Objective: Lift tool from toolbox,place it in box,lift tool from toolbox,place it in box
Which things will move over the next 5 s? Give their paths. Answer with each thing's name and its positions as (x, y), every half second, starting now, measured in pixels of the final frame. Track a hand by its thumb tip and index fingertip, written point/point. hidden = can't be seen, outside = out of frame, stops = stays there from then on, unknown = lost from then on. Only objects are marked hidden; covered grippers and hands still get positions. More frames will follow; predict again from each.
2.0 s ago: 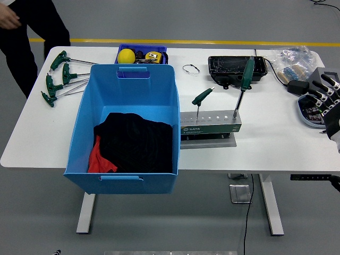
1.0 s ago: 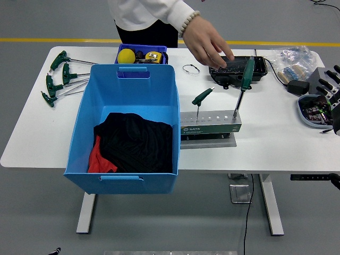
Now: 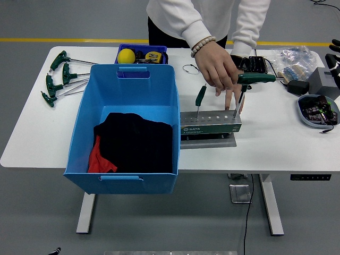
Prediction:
large green T-handle hex key: (249, 92) (247, 92) (246, 92) (246, 92) (246, 92) (246, 92) (246, 92) (246, 92) (246, 92) (247, 90) (250, 78)
right robot hand: (327, 55)/(333, 41) (273, 65)/(283, 32) (229, 79)/(236, 41) (222, 86)/(227, 57) (230, 90)/(239, 71) (228, 93)/(241, 73) (229, 93)/(245, 74) (230, 96)/(246, 76) (229, 96)/(246, 75) (229, 92)/(247, 72) (232, 75)/(254, 56)
human hand on the left: (239, 74)/(235, 83) (160, 36)/(156, 42) outside outside outside outside outside outside outside outside outside
human hand on the right: (217, 95)/(227, 109) (218, 106)/(227, 112) (219, 110)/(227, 113) (219, 110)/(227, 113) (219, 110)/(227, 113) (219, 110)/(227, 113) (219, 110)/(227, 113) (219, 110)/(227, 113) (218, 110)/(226, 113) (214, 108)/(224, 111) (205, 103)/(211, 110)

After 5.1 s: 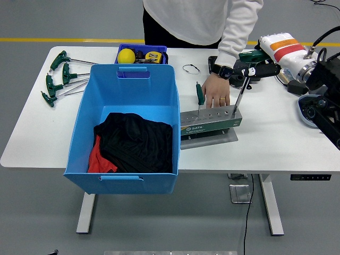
large green T-handle hex key: (250, 75) (251, 47) (224, 30) (163, 61) (138, 122) (129, 140) (121, 162) (121, 157) stops
right robot hand: (233, 71)/(255, 52) (241, 38)/(262, 16) (213, 18)/(235, 2) (150, 55)/(166, 27) (132, 124)/(129, 99) (127, 145)/(117, 120) (115, 148)/(99, 126) (117, 126)/(114, 107) (146, 110)/(145, 94) (176, 108)/(179, 94) (182, 115)/(188, 101)
human hand on the right: (202, 102)/(208, 110) (198, 103)/(207, 110) (184, 108)/(193, 112) (189, 110)/(194, 113) stops

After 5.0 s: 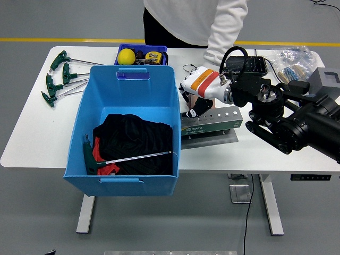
small green T-handle hex key: (202, 101) (202, 101) (202, 101) (202, 102) (203, 103) (201, 100) (195, 89) (171, 82) (141, 101) (136, 138) (128, 140)
right robot hand: (182, 115)/(188, 101) (188, 122)/(191, 109) (194, 123)/(200, 110) (196, 125)/(204, 111) (194, 124)/(205, 110) (187, 117)/(201, 102) (177, 100)/(195, 85) (152, 93)/(174, 76) (127, 107)/(138, 86) (133, 124)/(116, 99) (143, 120)/(120, 88)
human hand on the right: (189, 110)/(195, 113) (189, 110)/(195, 113) (189, 110)/(195, 113) (189, 108)/(195, 112) (194, 98)/(200, 106) (194, 70)/(199, 79) (167, 31)/(171, 36) (100, 24)/(100, 26) (31, 38)/(27, 41) outside outside

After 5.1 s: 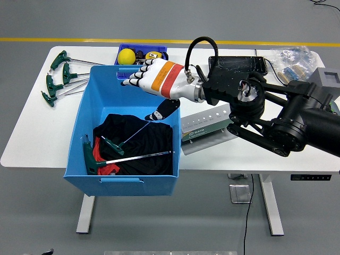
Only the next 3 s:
right robot hand: (145, 118)/(122, 84) (186, 96)/(182, 70) (251, 75)/(248, 64) (310, 71)/(295, 69) (331, 81)/(312, 79) (334, 79)/(314, 80) (329, 79)/(309, 81)

